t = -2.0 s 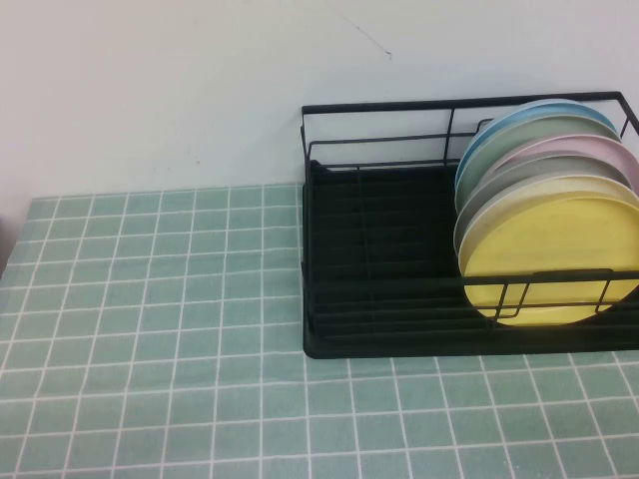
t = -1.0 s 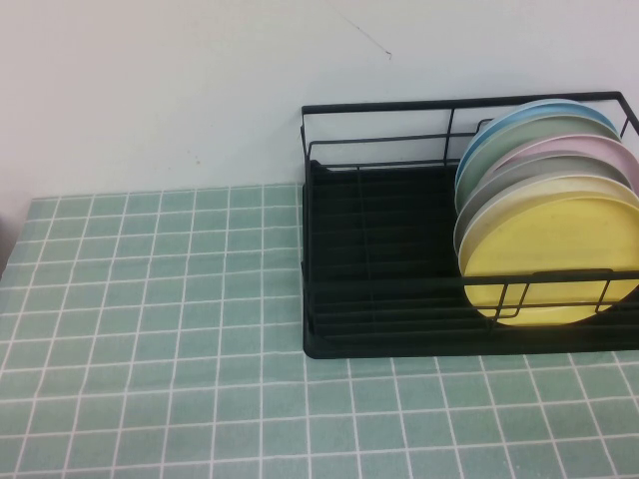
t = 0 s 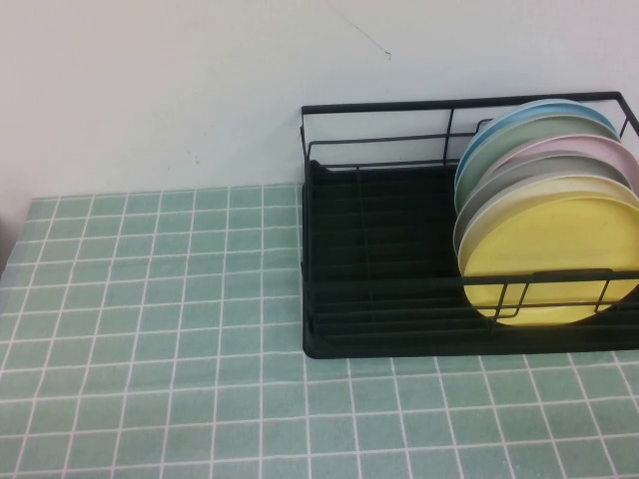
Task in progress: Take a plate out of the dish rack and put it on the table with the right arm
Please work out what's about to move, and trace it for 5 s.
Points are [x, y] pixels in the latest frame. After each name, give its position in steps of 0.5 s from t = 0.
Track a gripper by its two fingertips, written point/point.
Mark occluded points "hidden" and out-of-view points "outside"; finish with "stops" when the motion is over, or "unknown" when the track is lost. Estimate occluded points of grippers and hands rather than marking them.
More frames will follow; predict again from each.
yellow plate: [554, 260] [554, 260] [554, 260] [554, 260] [554, 260] [554, 260] [554, 260] [554, 260] [554, 260] [547, 249] [571, 193]
black robot gripper: outside outside outside outside outside [607, 242]/[628, 199] [598, 236]/[617, 195] [596, 212]/[614, 174] [594, 209]/[606, 183] [596, 198]/[604, 182] outside

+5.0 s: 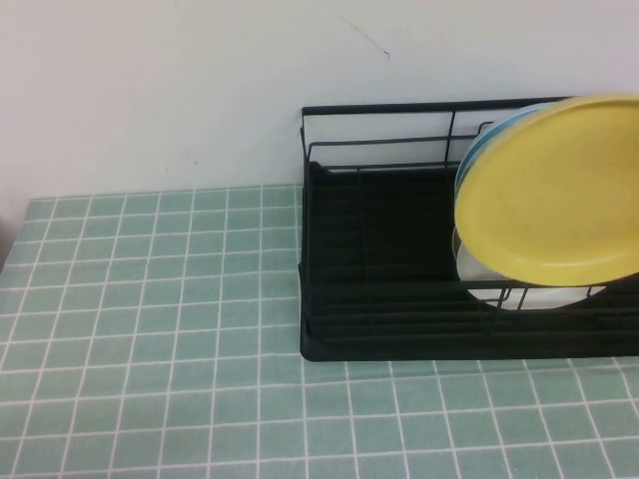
yellow plate: [573, 190] [605, 374] [580, 395] [556, 416] [540, 429] [536, 431] stops

